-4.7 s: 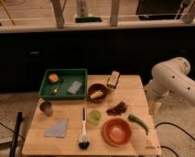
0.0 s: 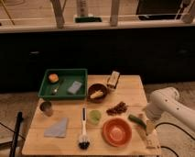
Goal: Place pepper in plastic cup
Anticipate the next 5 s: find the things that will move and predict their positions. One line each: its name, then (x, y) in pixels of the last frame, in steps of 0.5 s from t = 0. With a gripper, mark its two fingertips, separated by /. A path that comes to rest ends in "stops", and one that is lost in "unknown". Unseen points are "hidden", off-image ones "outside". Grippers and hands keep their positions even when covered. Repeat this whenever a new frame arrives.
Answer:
green chili pepper: (139, 122) (139, 122) (139, 122) (140, 121) (140, 120) (142, 118) (141, 116) (137, 115) (134, 113) (130, 112) (127, 110)
robot's right gripper: (148, 133)/(144, 113) (147, 133)/(143, 113) (145, 133)/(142, 113) (142, 128)/(141, 118) (141, 123)/(141, 122) (144, 119)/(144, 118) (145, 117)/(145, 116) (143, 116)/(142, 115) (140, 115)/(140, 113) (134, 113)/(134, 111) (129, 111)/(129, 109)

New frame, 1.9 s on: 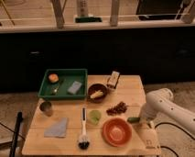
green chili pepper: (140, 120) (142, 118) (141, 116) (138, 115) (134, 114) (131, 112) (127, 111) (124, 110) (123, 109) (122, 109) (121, 108)
robot's right gripper: (141, 124)/(141, 122) (143, 120)/(143, 119) (145, 117)/(145, 116) (145, 116)/(144, 115) (141, 115)/(141, 114) (136, 113)/(135, 112) (129, 111)/(129, 110) (127, 111)/(126, 107) (125, 110)/(124, 106) (123, 108)/(123, 107) (123, 108)/(123, 106)

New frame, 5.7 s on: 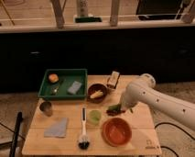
green chili pepper: (120, 108) (119, 107) (119, 107) (116, 109) (107, 112) (101, 114) (97, 115) (95, 115) (94, 114) stops
robot's right gripper: (122, 108)/(122, 106) (121, 107)/(121, 106) (121, 107)/(120, 105) (117, 109)/(116, 107) (109, 112)/(108, 111) (102, 114)/(101, 112) (98, 115)/(96, 114) (96, 115)/(95, 114) (95, 114)/(94, 113) (95, 114)/(93, 113) (99, 118)/(89, 109)

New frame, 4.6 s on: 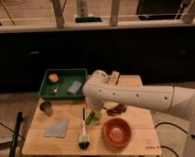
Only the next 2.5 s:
green chili pepper: (94, 114) (94, 114) (95, 118) (102, 127) (106, 131) (106, 131)
robot's right gripper: (95, 115)/(92, 112) (100, 119)/(88, 108) (103, 120)/(87, 106) stops

